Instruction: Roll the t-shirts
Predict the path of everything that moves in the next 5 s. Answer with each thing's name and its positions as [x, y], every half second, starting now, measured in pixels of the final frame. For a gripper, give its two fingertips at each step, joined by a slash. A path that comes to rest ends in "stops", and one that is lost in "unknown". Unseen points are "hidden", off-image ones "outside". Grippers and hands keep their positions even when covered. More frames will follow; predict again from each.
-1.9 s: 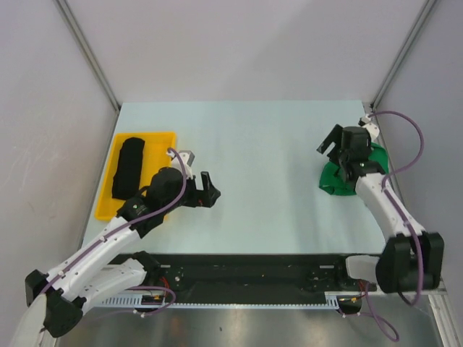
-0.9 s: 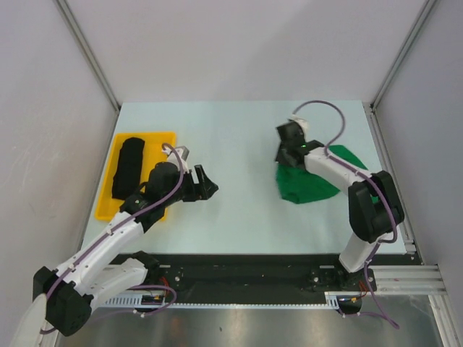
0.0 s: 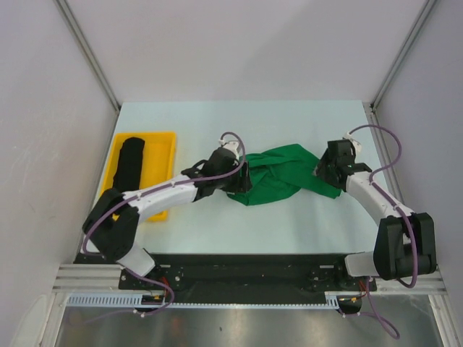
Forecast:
green t-shirt: [281, 174] [281, 174] [281, 174] [280, 174] [277, 151] [273, 162] [272, 164] [272, 162] stops
robot's left gripper: [236, 184]/[251, 185] [239, 163]/[250, 165] [242, 167]/[244, 167] [239, 161]/[239, 161] [222, 114]/[222, 114] [221, 151]/[221, 151] [222, 171]/[222, 171] [222, 167]/[222, 167] [218, 163]/[218, 163] [225, 160]/[225, 160] [225, 160]/[225, 160]
robot's right gripper: [317, 173]/[329, 180] [331, 165]/[340, 174] [336, 172]/[344, 181] [336, 174]/[337, 175] [351, 132]/[351, 132] [337, 140]/[346, 149] [313, 190]/[323, 198] [320, 186]/[324, 189] [343, 167]/[343, 167] [323, 160]/[333, 166] [320, 180]/[328, 185]

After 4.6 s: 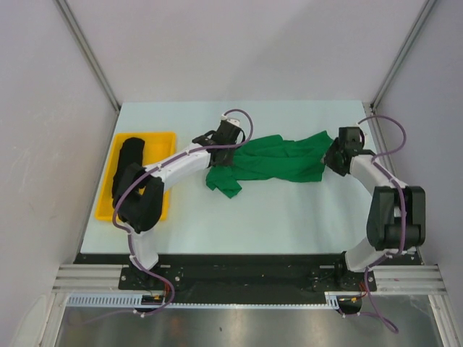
green t-shirt: [270, 160] [272, 160] [274, 160] [276, 159] [268, 147] [259, 131] [250, 115] [262, 140] [272, 162] [272, 168] [272, 168]
robot's left gripper: [224, 161]/[224, 161] [225, 160]/[225, 160] [223, 160]/[223, 160] [218, 167]/[218, 167] [205, 113]/[205, 113] [209, 30]/[209, 30] [212, 99]/[212, 99] [211, 193]/[211, 193] [234, 213]/[234, 213] [212, 185]/[226, 184] [210, 182]/[223, 180]
robot's right gripper: [325, 163]/[334, 169] [318, 179]/[326, 185] [320, 178]/[320, 178] [366, 150]/[366, 150] [355, 117]/[355, 117] [368, 47]/[368, 47] [354, 116]/[354, 116] [336, 198]/[336, 198] [363, 199]/[364, 201] [326, 149]/[337, 155] [324, 110]/[331, 114]

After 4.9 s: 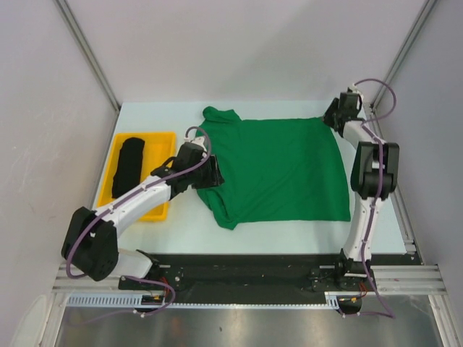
green t-shirt: [272, 168] [272, 168] [273, 168] [278, 163] [280, 163] [277, 165] stops
robot's left gripper: [210, 182]/[223, 180] [210, 182]/[222, 180] [205, 181]/[215, 179] [202, 187]/[212, 185] [211, 189]/[218, 187] [223, 203]/[223, 203] [200, 210]/[212, 207] [199, 189]/[208, 186] [202, 187]/[208, 185] [202, 184]/[202, 184] [191, 185]/[202, 183]
robot's right gripper: [324, 119]/[331, 122] [322, 116]/[329, 119] [326, 118]/[326, 118] [344, 118]/[344, 118] [347, 119]/[348, 120] [337, 109]/[349, 118] [280, 189]/[290, 193] [251, 220]/[259, 222] [241, 225]/[249, 226] [245, 224]/[245, 224] [253, 230]/[254, 231]

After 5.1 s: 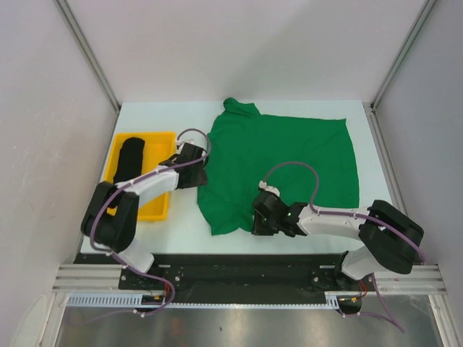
robot's left gripper: [190, 184]/[202, 181] [199, 224]/[211, 223] [207, 223]/[216, 222] [212, 231]/[216, 230] [211, 222]/[211, 222] [205, 229]/[215, 226] [211, 234]/[218, 232] [217, 231]/[217, 231] [221, 227]/[221, 227] stops
robot's right gripper: [253, 231]/[255, 231] [251, 232]/[257, 232] [250, 229]/[253, 229] [253, 227]/[253, 227] [257, 227]/[257, 227] [267, 215]/[275, 216] [320, 207]/[328, 213] [342, 220]/[347, 230] [353, 223]/[356, 235] [356, 216]/[360, 228] [355, 221]/[355, 221]

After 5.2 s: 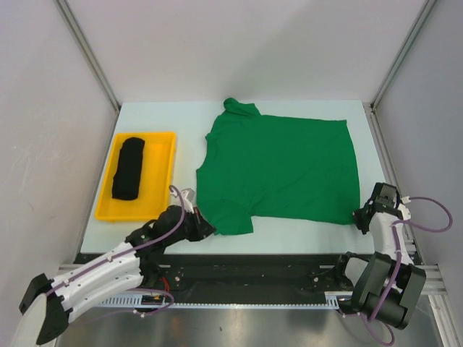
green t-shirt: [274, 168] [277, 166] [280, 158] [279, 155] stops
robot's left gripper: [215, 228]/[215, 228] [209, 229]/[209, 229] [226, 167]/[226, 167] [227, 156]/[227, 156] [221, 151]/[221, 151] [220, 148]/[220, 148] [217, 146]/[217, 146] [205, 149]/[218, 144] [197, 187]/[203, 182] stops
robot's right gripper: [357, 222]/[357, 222] [359, 216]/[359, 216] [352, 182]/[352, 182] [357, 175]/[357, 175] [356, 175]/[356, 175] [356, 173]/[356, 173] [356, 173]/[356, 173] [348, 161]/[356, 173] [357, 186]/[364, 197] [353, 187]/[359, 197] [352, 189]/[357, 197]

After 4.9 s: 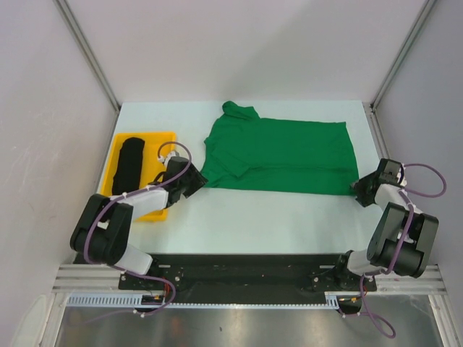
green t-shirt: [279, 153] [279, 153] [279, 158] [278, 176] [276, 181] [275, 181] [273, 180] stops
robot's left gripper: [198, 187]/[206, 180] [200, 177]/[201, 176] [194, 185]/[194, 185] [188, 206]/[190, 205] [189, 170]/[203, 165] [201, 167]/[204, 167] [194, 166]/[203, 164] [189, 158]/[204, 154] [190, 157]/[205, 154] [192, 157]/[206, 154] [195, 158]/[210, 154]
robot's right gripper: [352, 189]/[357, 197] [354, 191]/[355, 194] [361, 197]/[361, 197] [367, 213]/[369, 219] [338, 183]/[348, 193] [252, 185]/[263, 185] [224, 198]/[231, 193] [226, 203]/[230, 199] [232, 191]/[232, 191] [241, 175]/[241, 175] [245, 173]/[245, 173]

